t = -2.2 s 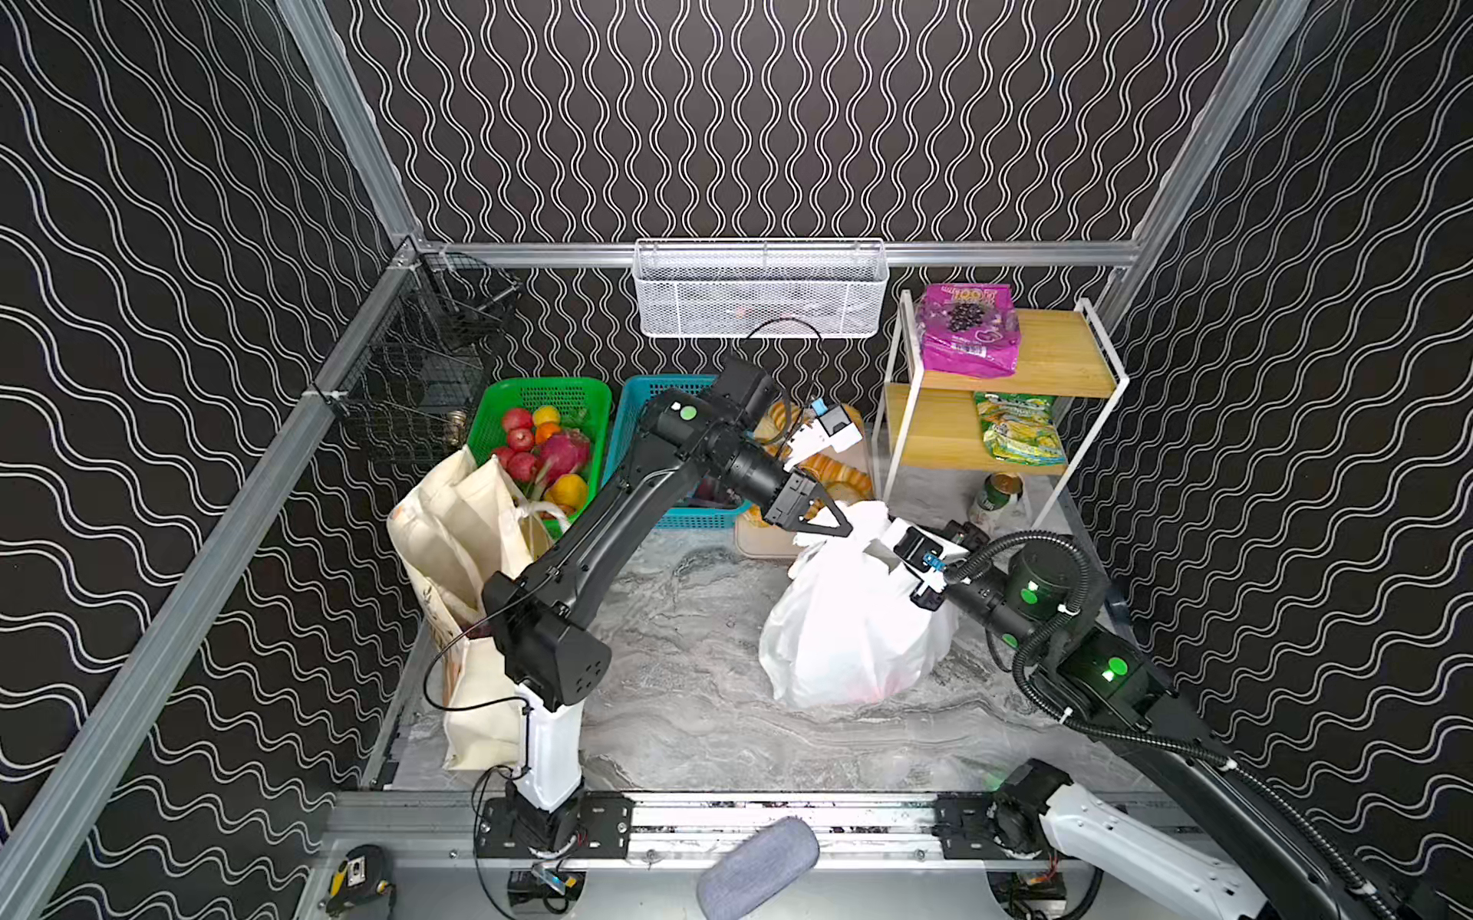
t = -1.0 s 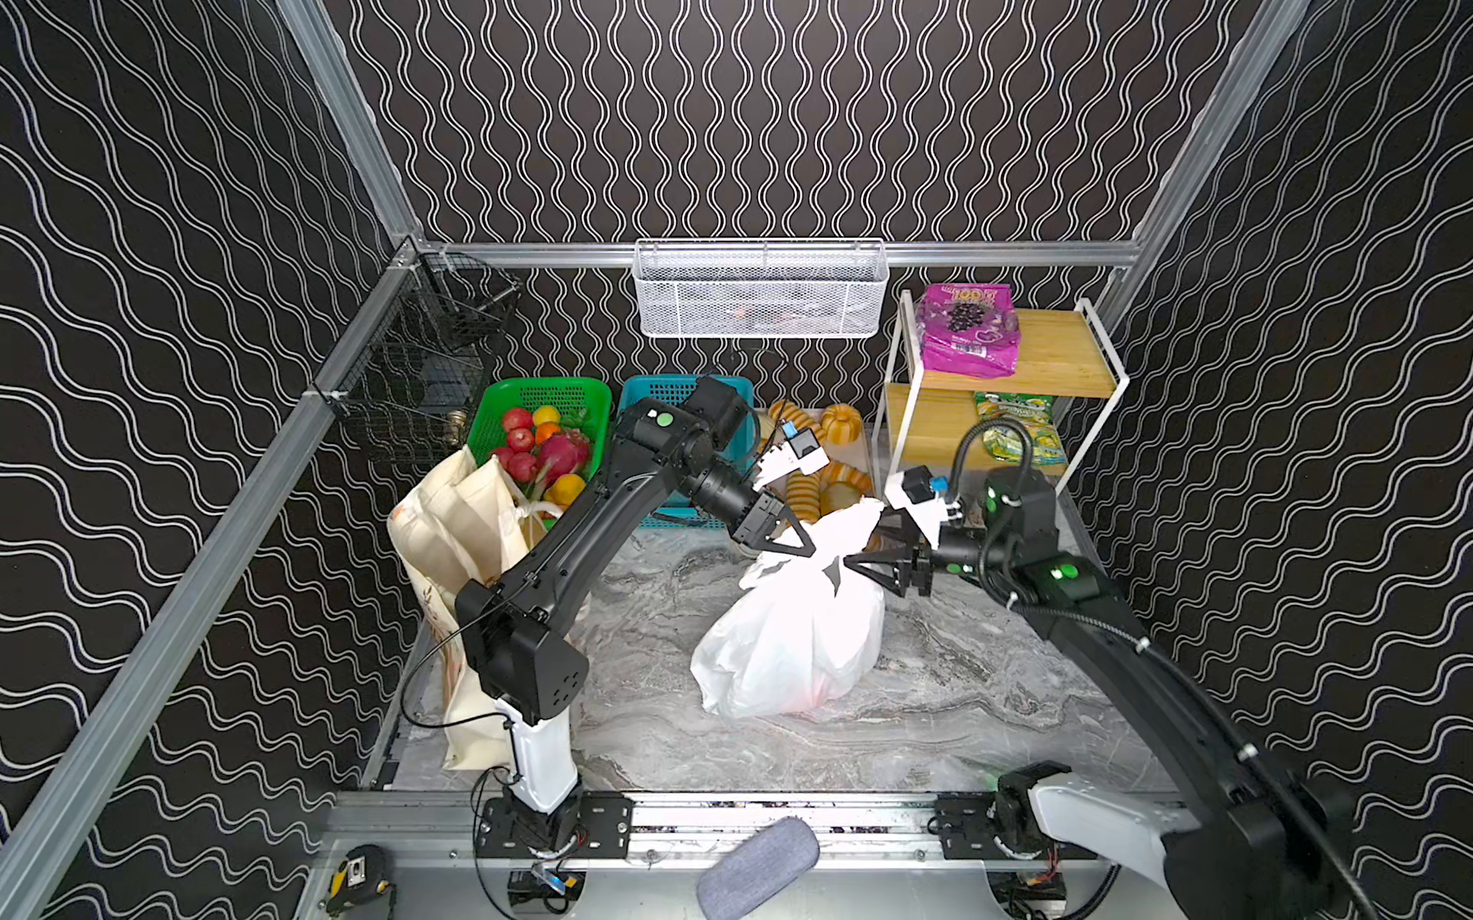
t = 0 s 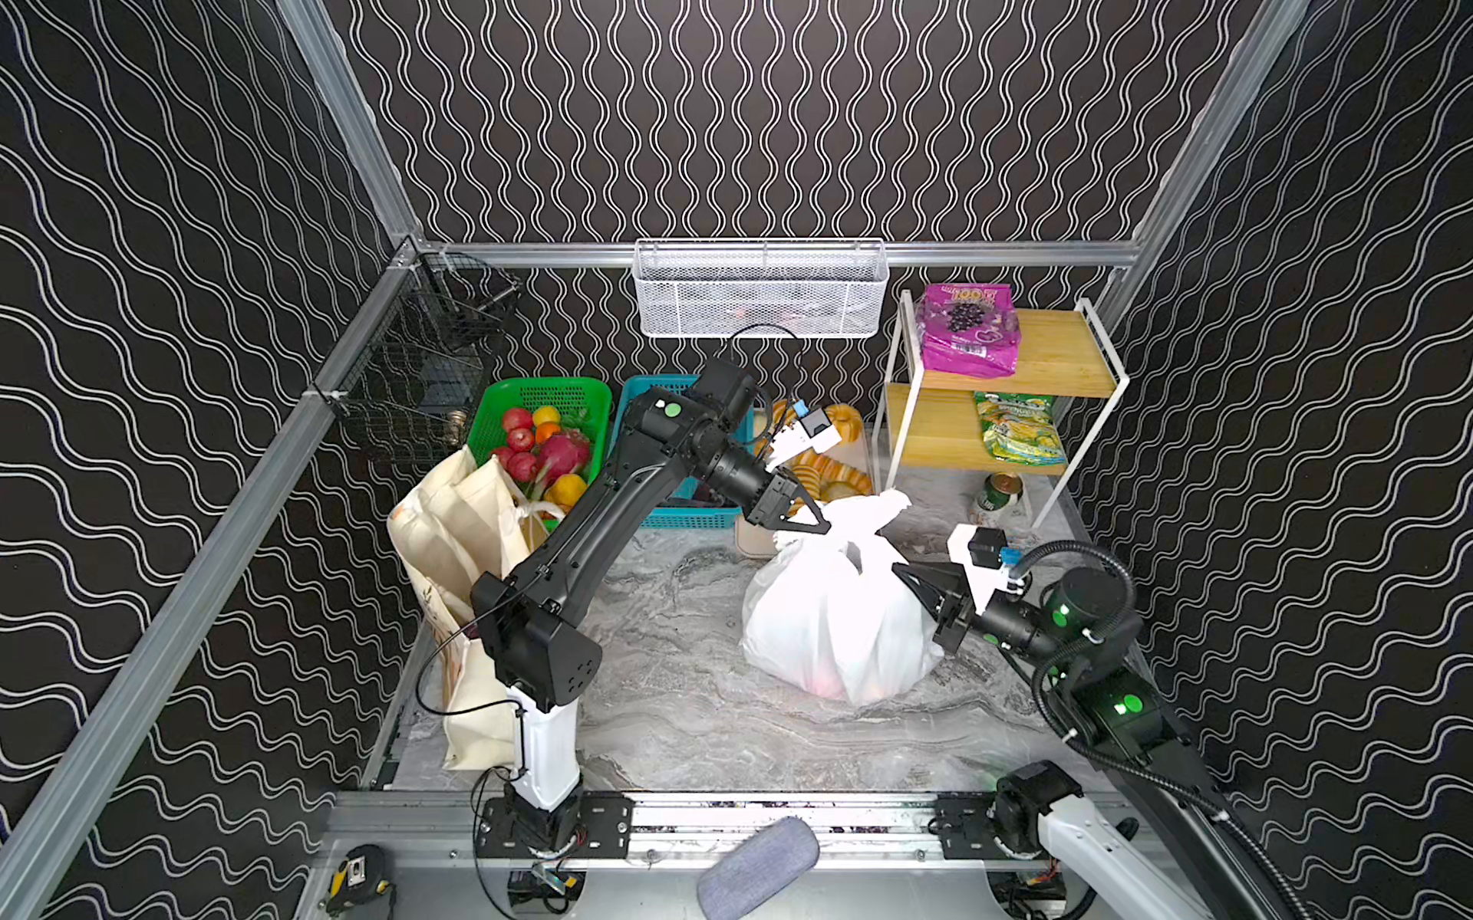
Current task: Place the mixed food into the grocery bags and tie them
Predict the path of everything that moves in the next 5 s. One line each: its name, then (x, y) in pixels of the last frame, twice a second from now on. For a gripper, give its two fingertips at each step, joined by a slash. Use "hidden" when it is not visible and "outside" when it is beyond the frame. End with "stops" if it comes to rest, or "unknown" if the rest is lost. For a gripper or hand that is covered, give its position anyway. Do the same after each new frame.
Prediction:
white plastic bag: (840, 609) (815, 623) (808, 628) (806, 628) (817, 619) (831, 619) (826, 630) stops
robot's left gripper: (825, 527)/(825, 527) (810, 564)/(810, 564) (803, 575)/(803, 575) (803, 572)/(804, 574) (809, 555)/(813, 560) (821, 529)/(821, 529) (810, 562)/(810, 562) stops
robot's right gripper: (894, 563)/(895, 563) (852, 587)/(872, 554) (843, 609)/(849, 559) (834, 573)/(834, 571) (856, 551)/(857, 550) (869, 560)/(870, 559) (866, 567)/(879, 550) (860, 587)/(877, 541) (850, 576)/(867, 527) (843, 557)/(856, 516) (834, 548)/(842, 517)

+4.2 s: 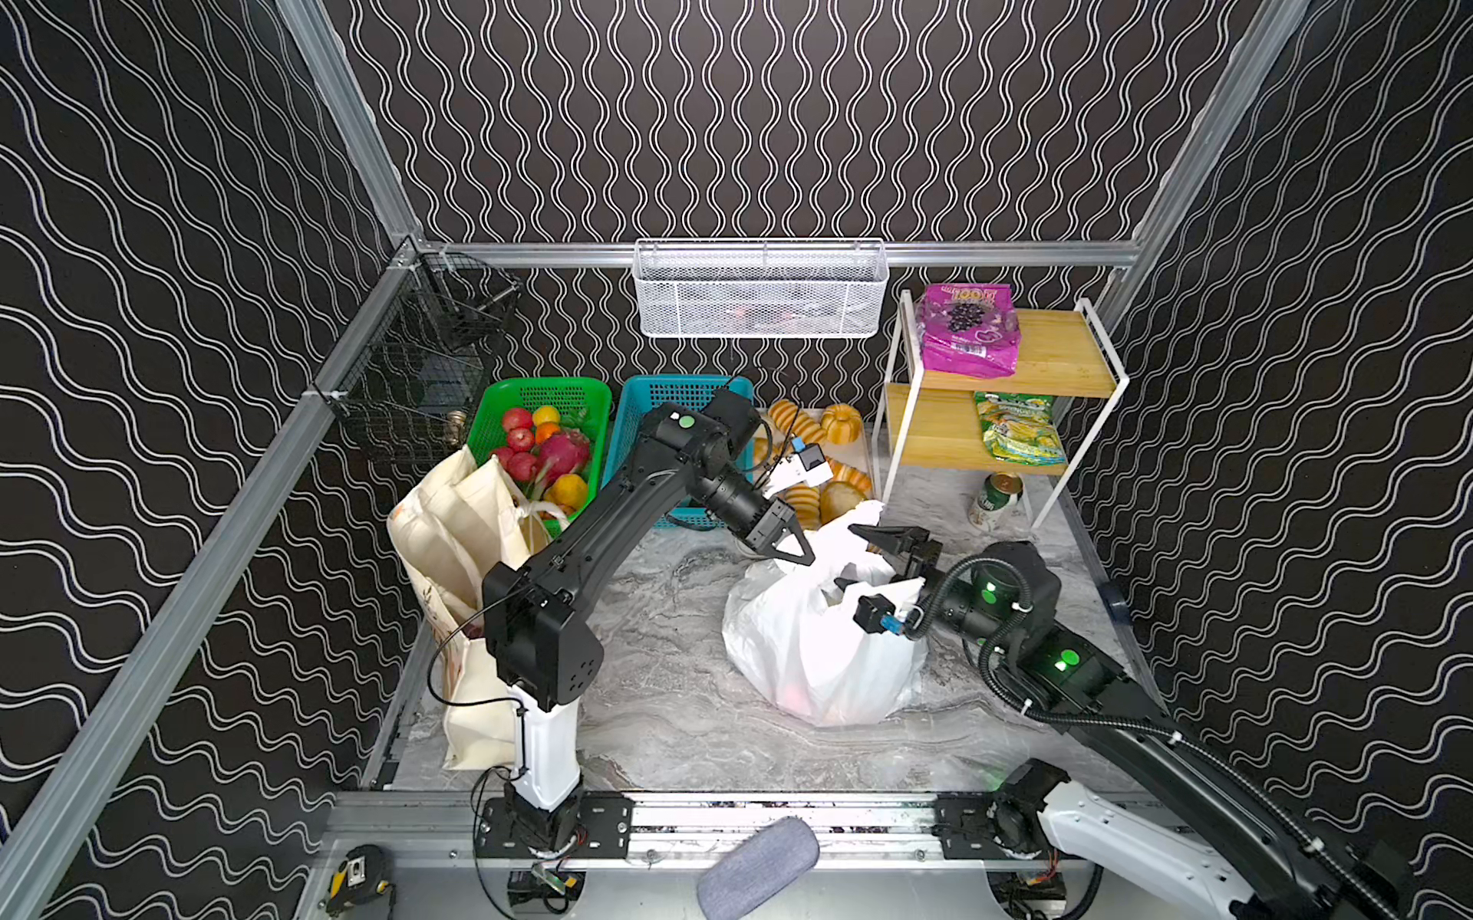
robot's left gripper: (811, 560)/(811, 560) (811, 564)/(811, 564) (813, 564)/(813, 564) (811, 558)/(812, 558) (783, 533)/(808, 559) (806, 526)/(843, 565) (824, 538)/(826, 540) (833, 520)/(833, 521) (829, 538)/(829, 539) (815, 570)/(815, 571) (809, 573)/(809, 573)
robot's right gripper: (838, 575)/(850, 528) (844, 550)/(855, 513) (823, 543)/(831, 516) (813, 534)/(813, 534) (810, 540)/(810, 540) (814, 540)/(815, 540) (821, 537)/(821, 537) (837, 536)/(837, 536) (833, 555)/(833, 555) (827, 582)/(826, 577) (843, 580)/(866, 530)

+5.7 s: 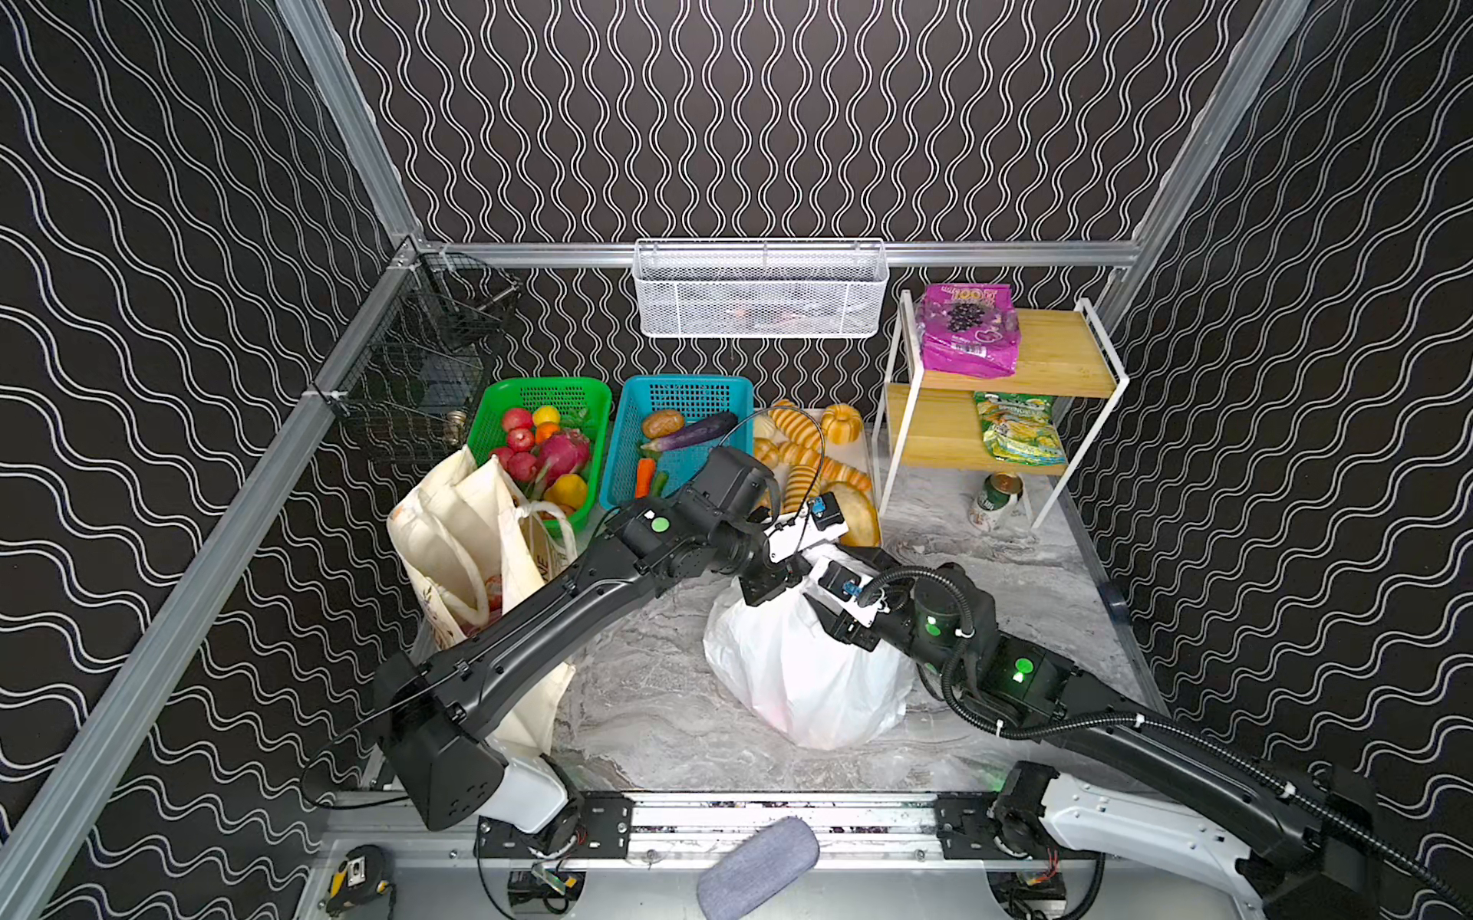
robot's right gripper: (808, 592)/(835, 548) (819, 572)/(830, 555) (823, 560)/(824, 559) (810, 584)/(810, 584) (815, 587)/(813, 570) (826, 585)/(852, 535) (810, 571)/(825, 548) (821, 559)/(826, 553) (819, 560)/(819, 560) (813, 573)/(814, 573) (811, 585)/(811, 585)

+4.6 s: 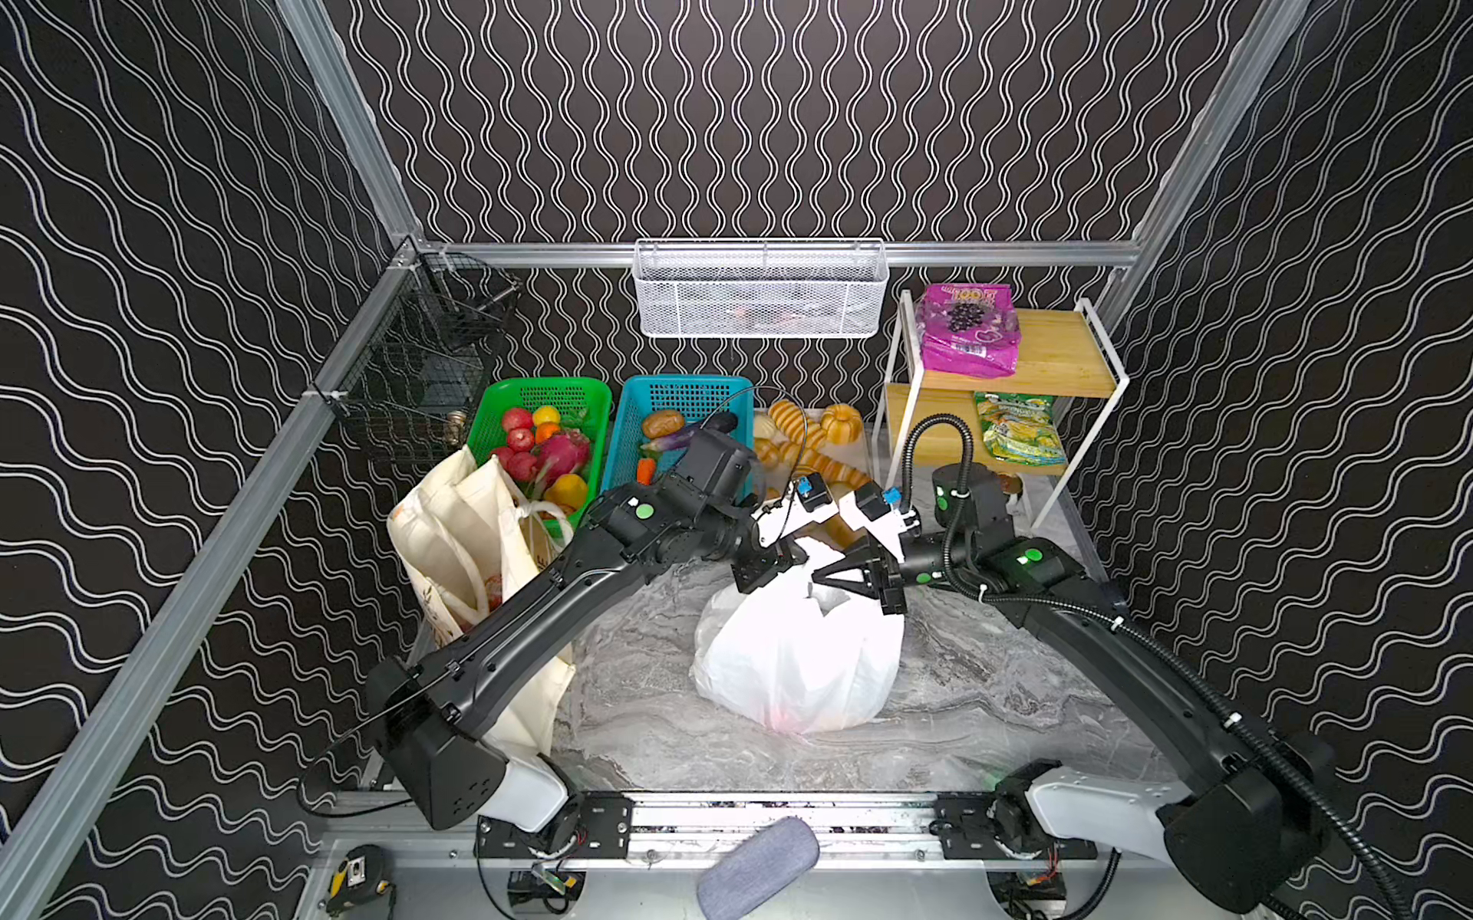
robot's left gripper: (802, 556)/(802, 556) (800, 559)/(801, 563) (779, 558)/(793, 587) (797, 566)/(804, 589) (810, 569)/(814, 591) (818, 594)/(817, 596) (800, 586)/(800, 586) (791, 553)/(792, 553) stops
robot's right gripper: (813, 576)/(813, 576) (810, 585)/(810, 585) (808, 592)/(808, 592) (808, 595)/(808, 595) (812, 603)/(812, 603) (813, 606)/(813, 605) (828, 598)/(828, 569) (802, 596)/(807, 581) (802, 563)/(805, 559) (776, 575)/(781, 567) (777, 559)/(789, 547)

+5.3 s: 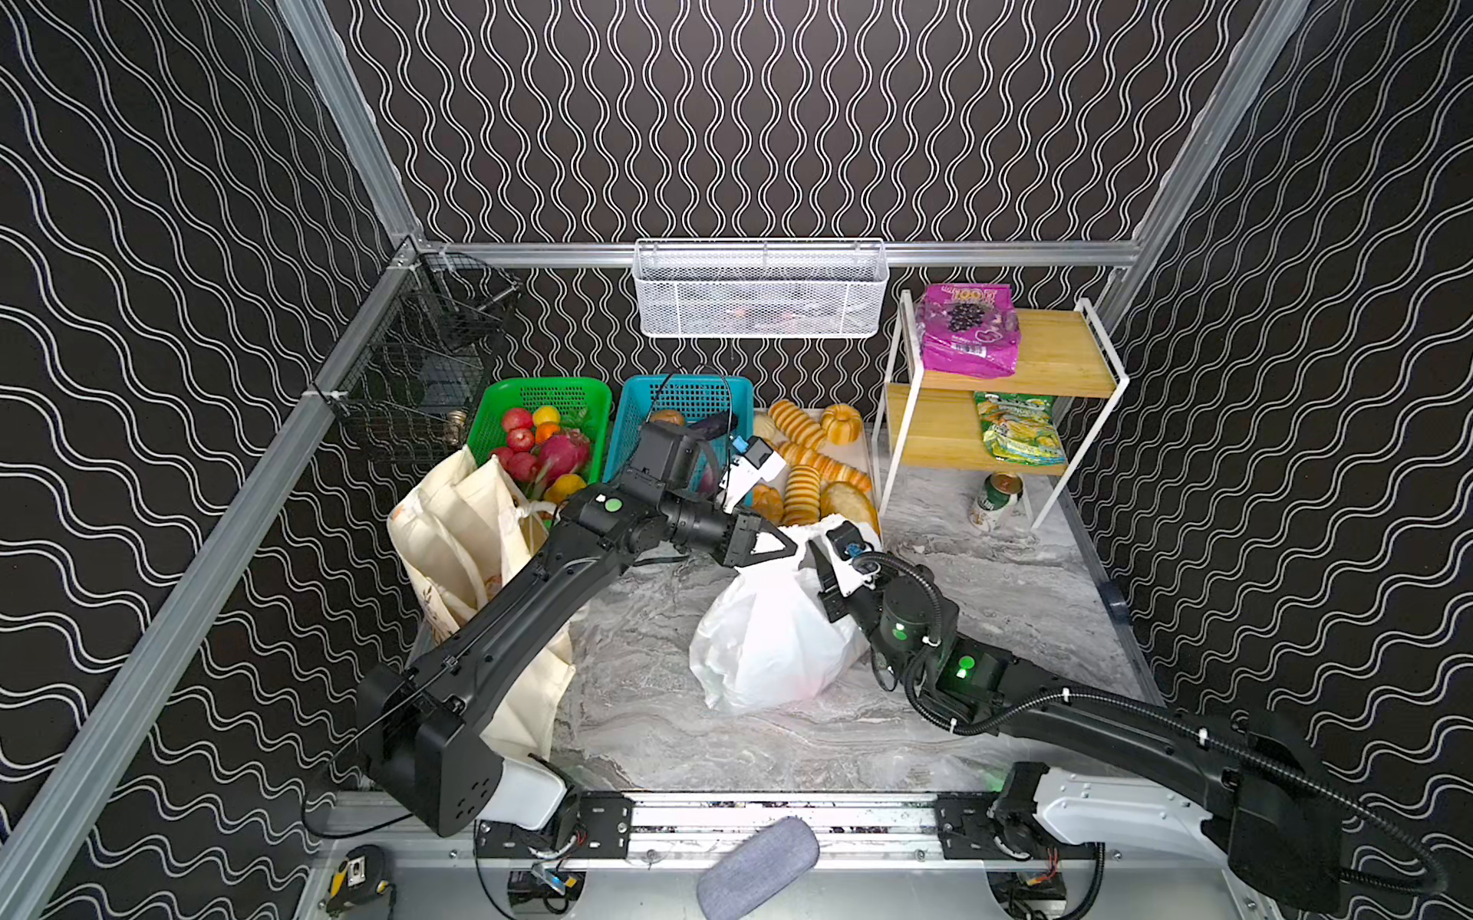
robot's right gripper: (813, 540)/(832, 529) (797, 564)/(805, 555) (794, 559)/(806, 546) (785, 551)/(803, 534) (798, 561)/(799, 559) (815, 579)/(815, 579) (811, 591)/(811, 591) (828, 589)/(831, 580) (817, 597)/(830, 574) (803, 583)/(804, 581) (807, 595)/(807, 595)

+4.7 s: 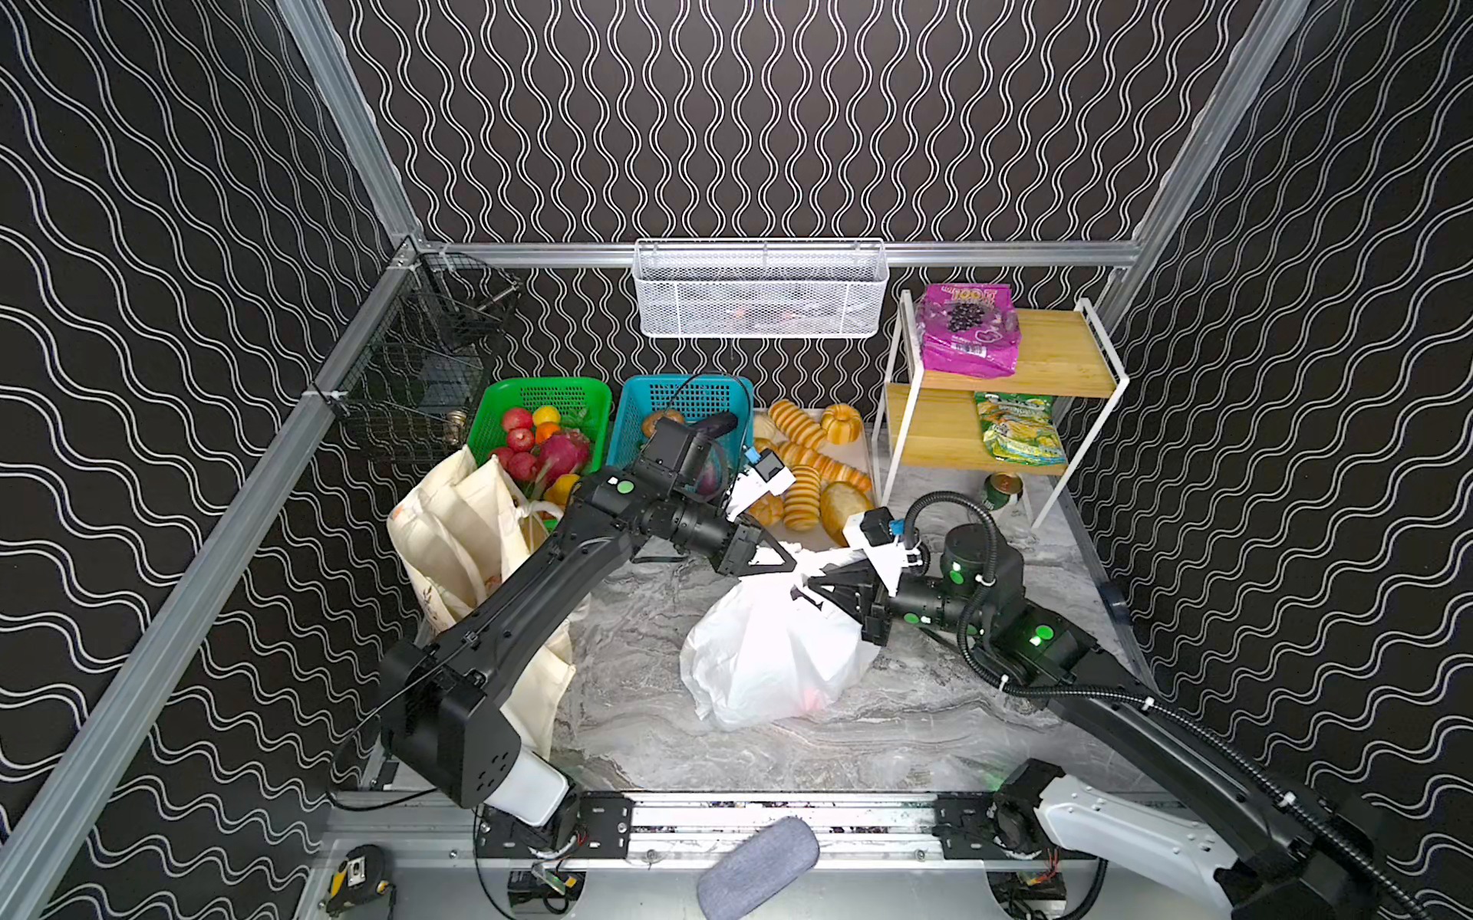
white plastic bag: (778, 639) (778, 639) (778, 642) (778, 642) (778, 642) (776, 642) (782, 635) (790, 626) (799, 616) (801, 612) (830, 635)
robot's left gripper: (790, 563)/(792, 564) (770, 564)/(782, 577) (769, 561)/(784, 580) (753, 557)/(777, 584) (752, 590)/(762, 598) (748, 580)/(748, 580) (733, 565)/(733, 565) (699, 559)/(699, 559) (673, 563)/(673, 563) (657, 561)/(664, 562) (720, 534)/(753, 557)
robot's right gripper: (810, 582)/(810, 581) (807, 595)/(808, 594) (807, 594)/(807, 594) (807, 593)/(808, 592) (807, 592)/(807, 592) (809, 593)/(809, 593) (847, 620)/(847, 619) (887, 594)/(887, 594) (936, 575)/(937, 575) (931, 568)/(934, 568) (913, 546)/(963, 537)

